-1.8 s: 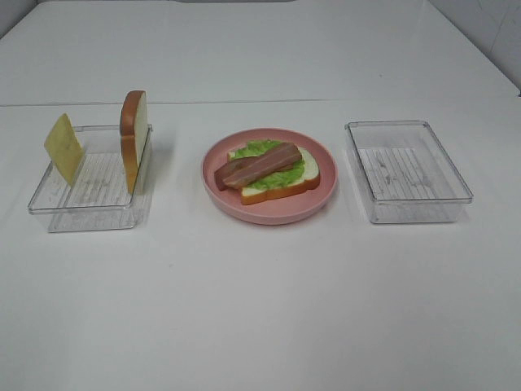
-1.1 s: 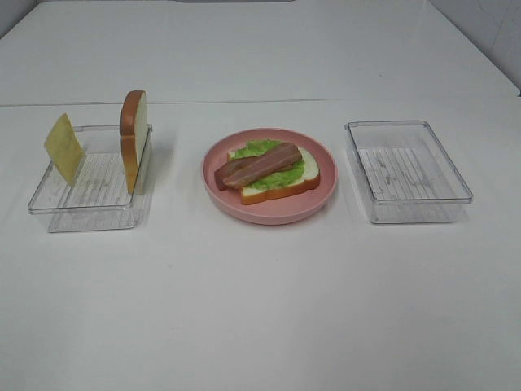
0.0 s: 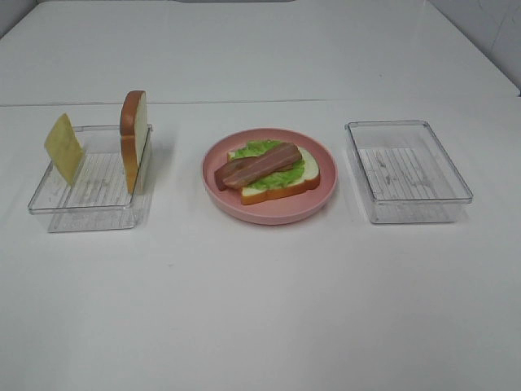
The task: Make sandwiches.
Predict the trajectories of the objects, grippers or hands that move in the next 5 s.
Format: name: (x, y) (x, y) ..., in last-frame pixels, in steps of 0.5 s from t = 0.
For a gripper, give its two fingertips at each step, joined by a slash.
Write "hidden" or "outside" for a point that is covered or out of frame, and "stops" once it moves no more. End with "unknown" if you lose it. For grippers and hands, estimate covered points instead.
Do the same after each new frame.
black robot gripper: outside outside outside outside outside outside (2, 127)/(62, 113) (16, 142)/(86, 129) (21, 153)/(91, 141) (27, 151)/(72, 143) (34, 147)/(59, 143)

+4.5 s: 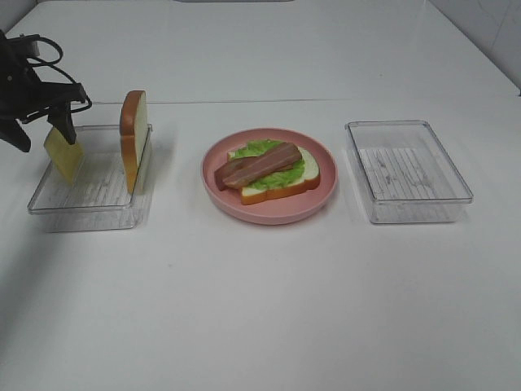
yellow cheese slice: (64, 148) (64, 148) (69, 150) (75, 147) (73, 142) (69, 134) (61, 101) (84, 55) (171, 27) (266, 32) (306, 97)
black robot gripper: (27, 152)/(72, 143) (34, 147)/(60, 143) (45, 140)/(52, 138) (55, 135)/(59, 134) (57, 128)/(62, 126) (55, 119)/(60, 116) (43, 86)/(48, 83) (68, 36)/(73, 34) outside (271, 23)/(277, 20) (298, 80)/(303, 77)

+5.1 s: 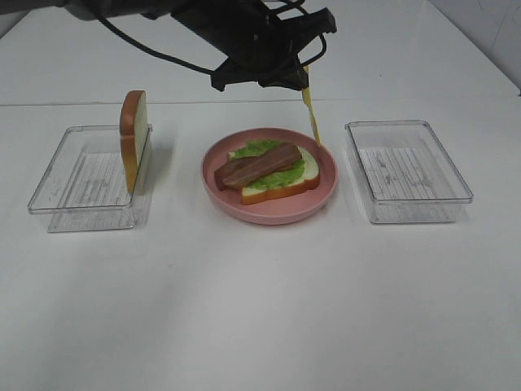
yellow cheese slice: (309, 107) (308, 147) (290, 158) (272, 163) (263, 165) stops
white bread slice: (134, 141) (134, 141) (134, 141) (134, 141) (134, 141) (134, 141) (134, 141) (134, 141) (133, 140) (130, 135) (126, 130)
black robot gripper: (302, 90)/(308, 86) (295, 135)/(301, 132) (270, 148)/(275, 145) (249, 154)/(254, 152) (224, 126)/(248, 127) (195, 69)/(251, 74) (150, 17)/(233, 23) (86, 49)/(169, 51) (88, 95)/(160, 97) (97, 102)/(148, 106) (105, 110)/(136, 116)

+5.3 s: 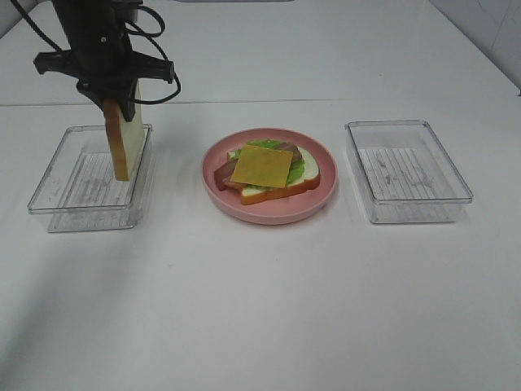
white bread slice: (125, 128) (132, 80) (213, 74) (284, 93) (287, 118) (286, 138) (277, 146) (269, 150) stops
black robot gripper: (110, 114)/(129, 121) (111, 66)/(135, 73) (189, 63)/(213, 67) (260, 86)/(283, 88) (262, 112)/(285, 111) (259, 133)/(285, 129) (237, 149)/(280, 140) (199, 149)/(262, 142) (151, 108)/(220, 113) (107, 78)/(181, 96) outside

